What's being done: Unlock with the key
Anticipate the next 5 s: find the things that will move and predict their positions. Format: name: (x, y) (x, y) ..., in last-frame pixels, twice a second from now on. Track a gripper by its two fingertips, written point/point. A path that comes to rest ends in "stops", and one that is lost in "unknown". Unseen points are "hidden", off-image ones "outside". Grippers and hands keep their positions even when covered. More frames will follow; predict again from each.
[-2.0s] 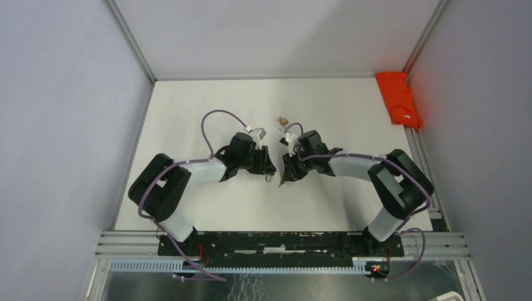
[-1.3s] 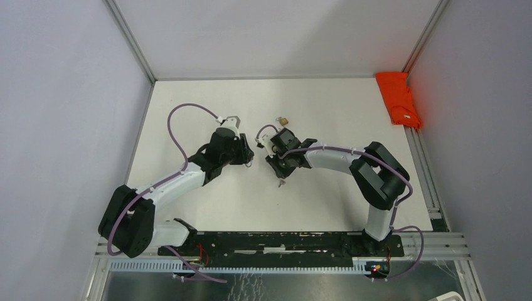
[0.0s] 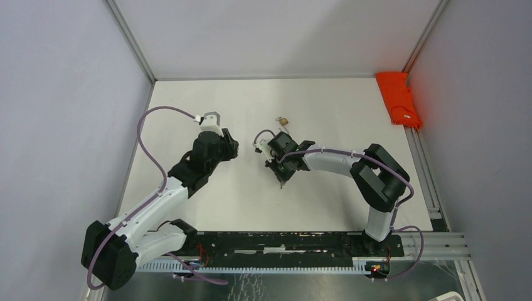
small silver key: (282, 184) (287, 185) hidden (292, 189) (292, 189) (292, 189) hidden (286, 187) stops
robot's right gripper: (279, 179)/(279, 179) (279, 183)/(279, 183) (285, 187)/(286, 186) (294, 188)/(297, 184) (297, 191)/(300, 187) (294, 189)/(296, 186) (292, 187)/(292, 187) (284, 184)/(284, 184) (288, 186)/(290, 183) (286, 180)/(289, 176) (287, 186)/(289, 183)

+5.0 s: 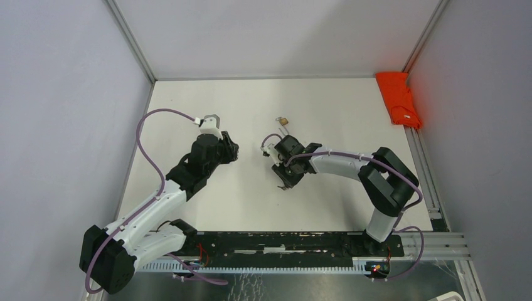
robot's right gripper: (286, 186)/(289, 183) (286, 183)/(289, 180) (284, 191)/(286, 187) (282, 190)/(284, 186) (282, 189)/(282, 189) (284, 192)/(286, 189) (288, 196)/(291, 192) (285, 196)/(288, 193) (283, 192)/(283, 192) (287, 188)/(287, 188) (292, 189)/(294, 186)

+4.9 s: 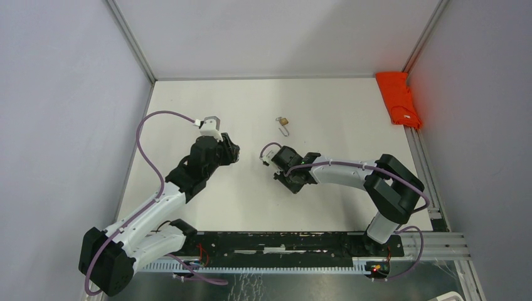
brass padlock: (236, 155) (236, 155) (236, 155) (240, 155) (281, 141) hidden hidden hidden hidden hidden hidden
small silver key: hidden hidden hidden (285, 168) (292, 159) (297, 161) (290, 175) (281, 178) (271, 191) (265, 205) hidden
robot's left gripper: (230, 148)/(237, 147) (230, 148)/(237, 147) (230, 148)/(237, 147) (236, 148)/(243, 147) (278, 134)/(285, 140) (263, 150)/(269, 157) (258, 176)/(260, 184) (262, 181)/(265, 192) (245, 189)/(245, 199) (251, 195)/(250, 206) (253, 198)/(252, 208)
robot's right gripper: (292, 188)/(293, 187) (290, 188)/(292, 186) (290, 185)/(290, 185) (287, 170)/(287, 170) (293, 161)/(293, 161) (304, 160)/(304, 160) (291, 179)/(291, 179) (284, 181)/(284, 181) (275, 190)/(275, 190) (267, 205)/(267, 205) (265, 214)/(265, 214)

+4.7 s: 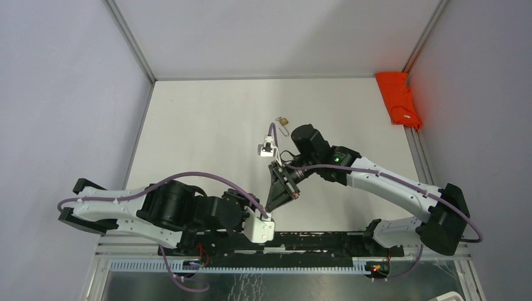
robot's left gripper: (252, 197)/(251, 207) (255, 200)/(253, 210) (256, 203)/(254, 213) (256, 204)/(254, 214) (256, 206)/(253, 216) stops

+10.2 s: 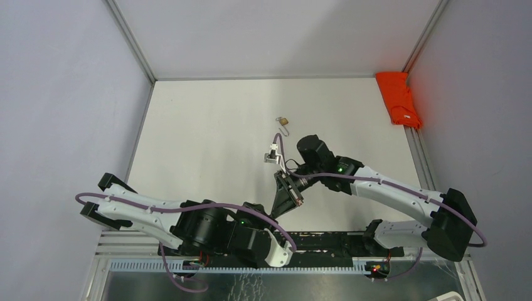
robot's left gripper: (262, 209)/(258, 218) (261, 208)/(258, 217) (264, 204)/(261, 213) (265, 204)/(262, 213) (264, 199)/(262, 208) (285, 196)/(285, 196) (267, 168)/(267, 168) (243, 132)/(243, 132) (251, 142)/(251, 142) (259, 163)/(259, 163) (256, 157)/(256, 157)
robot's right gripper: (271, 215)/(271, 215) (271, 213)/(271, 213) (270, 209)/(270, 209) (269, 208)/(269, 208) (267, 203)/(267, 203) (257, 182)/(257, 177) (277, 167)/(282, 162) (296, 190)/(301, 187) (293, 184)/(295, 182) (281, 172)/(284, 171) (282, 171)/(288, 167)

